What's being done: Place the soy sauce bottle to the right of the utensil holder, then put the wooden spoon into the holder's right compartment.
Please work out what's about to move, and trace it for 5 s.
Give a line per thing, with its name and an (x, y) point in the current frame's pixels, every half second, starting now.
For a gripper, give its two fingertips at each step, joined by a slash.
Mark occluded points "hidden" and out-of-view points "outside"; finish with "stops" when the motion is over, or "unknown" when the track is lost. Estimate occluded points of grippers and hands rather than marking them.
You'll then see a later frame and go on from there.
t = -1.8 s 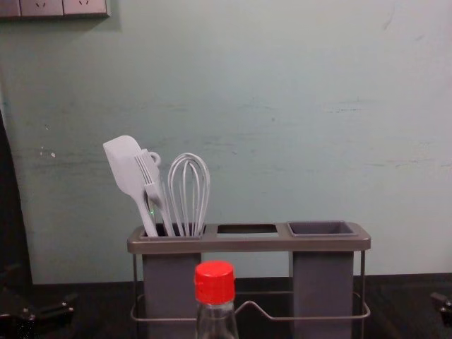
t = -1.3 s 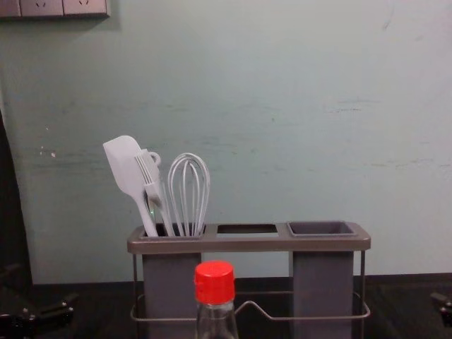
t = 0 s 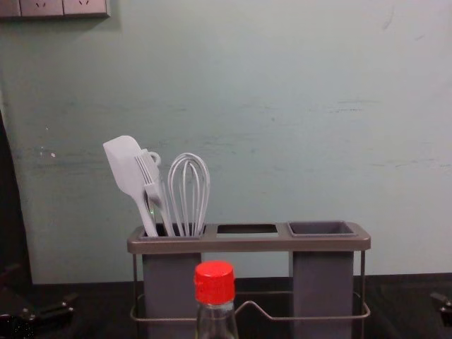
robot's right gripper: (437, 301)/outside (442, 294)/outside outside (450, 258)/outside (383, 279)/(419, 238) (295, 284)/(329, 238) (245, 327)/(281, 270) (211, 332)/(251, 280) (186, 322)/(228, 273) (180, 314)/(223, 266) (184, 308)/(219, 270)

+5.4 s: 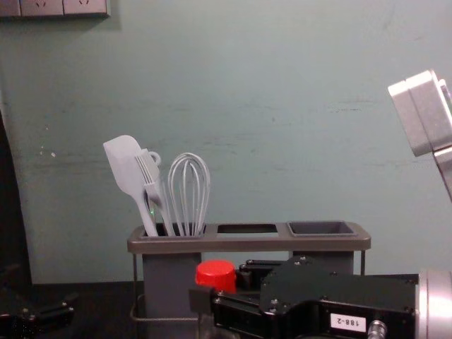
soy sauce bottle with red cap: (217, 303) (307, 294) (398, 285) (446, 291) (433, 284) (418, 275) (411, 274) (405, 274) (401, 274) (403, 278) (406, 281)
robot's right gripper: (193, 298)/(213, 278) (212, 270)/(229, 252) (366, 238)/(378, 222) outside (420, 224)/(435, 214) (399, 226)/(413, 217) (393, 222)/(408, 213) (388, 221)/(402, 213) (384, 221)/(399, 212) (385, 226)/(400, 218) (389, 232)/(404, 225)

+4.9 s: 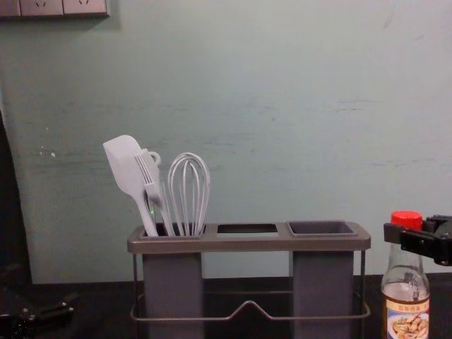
robot's right gripper: (389, 231)/(404, 224) (386, 232)/(405, 223) (377, 237)/(414, 218) (392, 214)/(434, 192) (406, 177)/(448, 149) (388, 224)/(431, 191) outside/(354, 304) outside outside outside outside

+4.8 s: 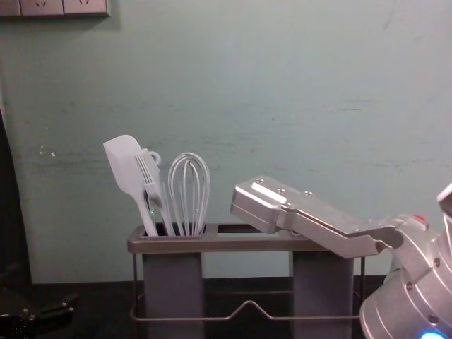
wooden spoon: hidden hidden hidden hidden hidden hidden (272, 333) (289, 270) (299, 215) (299, 175) (299, 134)
robot's right gripper: outside outside outside outside outside outside outside (244, 279)/(287, 241) (241, 151)/(289, 123) (253, 58)/(301, 41) (259, 61)/(304, 41)

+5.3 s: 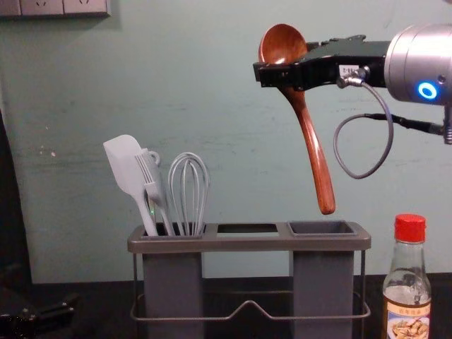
wooden spoon: (299, 109) (298, 125) (298, 140) (304, 143) (315, 138) (331, 145) (335, 169) (325, 202) (319, 217) (316, 223) (306, 223)
robot's right gripper: (260, 72)/(304, 52) (258, 92)/(300, 71) (260, 101)/(302, 81) (266, 114)/(308, 94) (290, 105)/(334, 84) (312, 111)/(357, 89) (315, 136)/(358, 110) (302, 173)/(343, 147) (296, 191)/(337, 164) (294, 195)/(334, 167) (291, 197)/(339, 164)

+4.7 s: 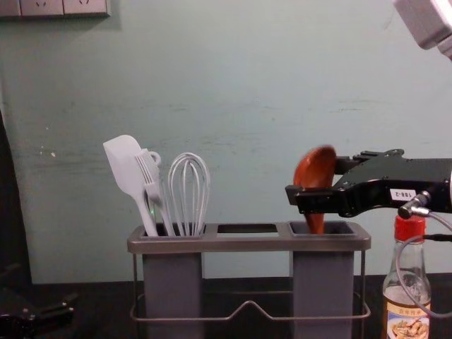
wooden spoon: (316, 224) (299, 223) stops
robot's right gripper: (293, 195)/(335, 166) (291, 196)/(339, 164) (291, 196)/(339, 163) (322, 176)/(378, 143) (369, 209)/(436, 173) (430, 281)/outside (431, 338)/outside stops

